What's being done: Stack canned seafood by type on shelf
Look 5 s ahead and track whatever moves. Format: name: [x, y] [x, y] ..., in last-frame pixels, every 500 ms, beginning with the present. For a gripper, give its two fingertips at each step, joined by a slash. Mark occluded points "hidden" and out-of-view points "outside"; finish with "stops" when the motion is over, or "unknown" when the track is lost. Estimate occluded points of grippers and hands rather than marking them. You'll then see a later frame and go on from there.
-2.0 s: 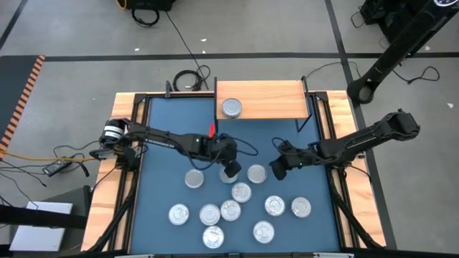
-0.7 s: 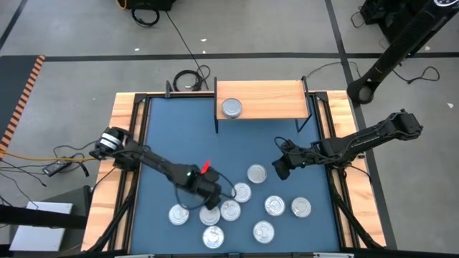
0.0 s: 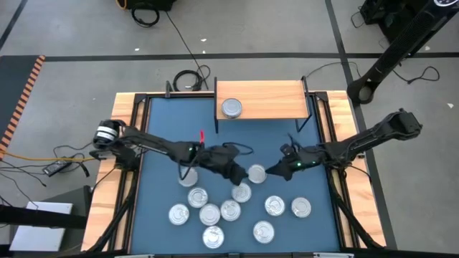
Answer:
robot's left gripper: [249, 176]/[249, 176] [242, 171]/[242, 171] [241, 170]/[241, 170] [240, 168]/[240, 168] [244, 162]/[244, 162] [254, 172]/[254, 172] [250, 174]/[250, 174] [246, 174]/[246, 174] stops

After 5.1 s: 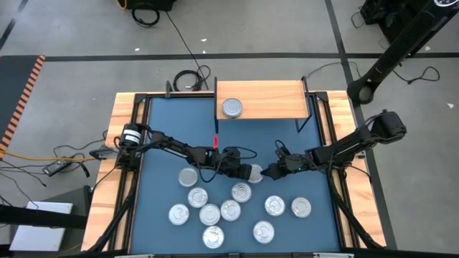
silver seafood can: [255, 173] [254, 174] [252, 174] [251, 174] [244, 153] [239, 117] [234, 104] [230, 105] stops
robot's left gripper: [244, 173]/[244, 173] [244, 173]/[244, 173] [245, 174]/[245, 174] [249, 172]/[249, 172] [233, 142]/[233, 143] [215, 131]/[215, 131] [212, 129]/[216, 132] [211, 128]/[216, 131] [211, 125]/[216, 127] [215, 127]/[221, 130] [216, 127]/[221, 129]
robot's right gripper: [260, 173]/[265, 171] [256, 173]/[261, 172] [257, 175]/[259, 174] [257, 173]/[259, 172] [250, 152]/[251, 152] [243, 111]/[246, 111] [237, 101]/[239, 102] stops

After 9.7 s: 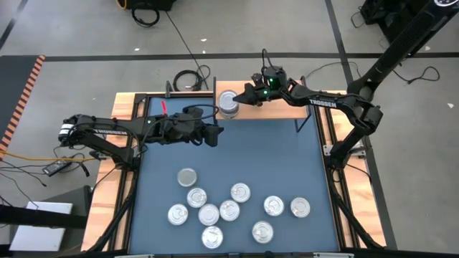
robot's left gripper: [218, 126]/[223, 128] [218, 125]/[223, 127] [218, 125]/[223, 127] [218, 125]/[223, 127] [218, 125]/[223, 128] [219, 126]/[223, 128] [221, 125]/[225, 129] [223, 141]/[226, 146] [231, 159]/[233, 164] [235, 162]/[236, 167] [234, 162]/[237, 167]
robot's right gripper: [233, 100]/[235, 101] [233, 103]/[235, 104] [233, 102]/[235, 104] [233, 100]/[237, 102] [234, 99]/[237, 101] [236, 98]/[240, 99] [254, 103]/[257, 99] [275, 160]/[276, 155] [287, 197]/[287, 192] [276, 207]/[276, 202] [271, 195]/[273, 190]

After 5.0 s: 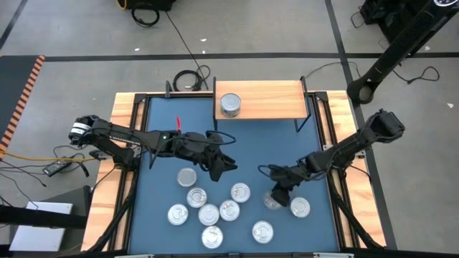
silver can with blue label: [273, 200] [268, 184] [263, 168] [261, 161] [261, 161] [261, 161] [261, 161] [261, 161] [258, 162] stops
robot's left gripper: [234, 162]/[237, 167] [235, 160]/[237, 165] [250, 166]/[254, 167] [251, 160]/[255, 160] [255, 160]/[256, 160] [256, 160]/[256, 160] [257, 162]/[257, 162] [255, 163]/[255, 163] [252, 163]/[252, 163] stops
robot's right gripper: [271, 195]/[273, 190] [262, 169]/[265, 166] [263, 149]/[266, 147] [271, 148]/[273, 146] [272, 151]/[275, 148] [272, 158]/[274, 157] [273, 158]/[275, 157] [273, 158]/[275, 157] [273, 158]/[275, 157] [273, 156]/[274, 155] [271, 166]/[271, 159]

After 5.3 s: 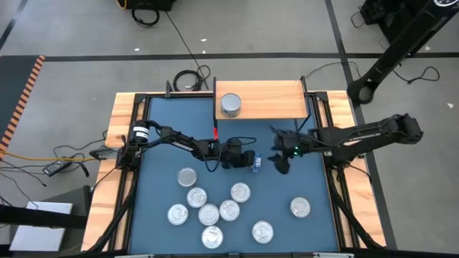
silver can with blue label: [256, 163] [257, 161] [257, 159] [257, 157] [258, 155] [265, 140] [258, 130] [247, 123] [239, 122] [232, 125] [231, 124]
robot's left gripper: [253, 164]/[253, 164] [255, 163]/[255, 163] [256, 163]/[256, 163] [254, 164]/[254, 164] [254, 169]/[254, 169] [254, 166]/[254, 166] [234, 133]/[234, 133] [221, 125]/[221, 125] [218, 122]/[218, 122] stops
robot's right gripper: [267, 160]/[270, 151] [259, 164]/[265, 158] [257, 163]/[264, 157] [254, 163]/[260, 158] [256, 161]/[260, 158] [270, 146]/[273, 144] [265, 122]/[265, 122] [254, 121]/[253, 123] [245, 123]/[244, 125] [237, 130]/[236, 132] [236, 127]/[235, 129]

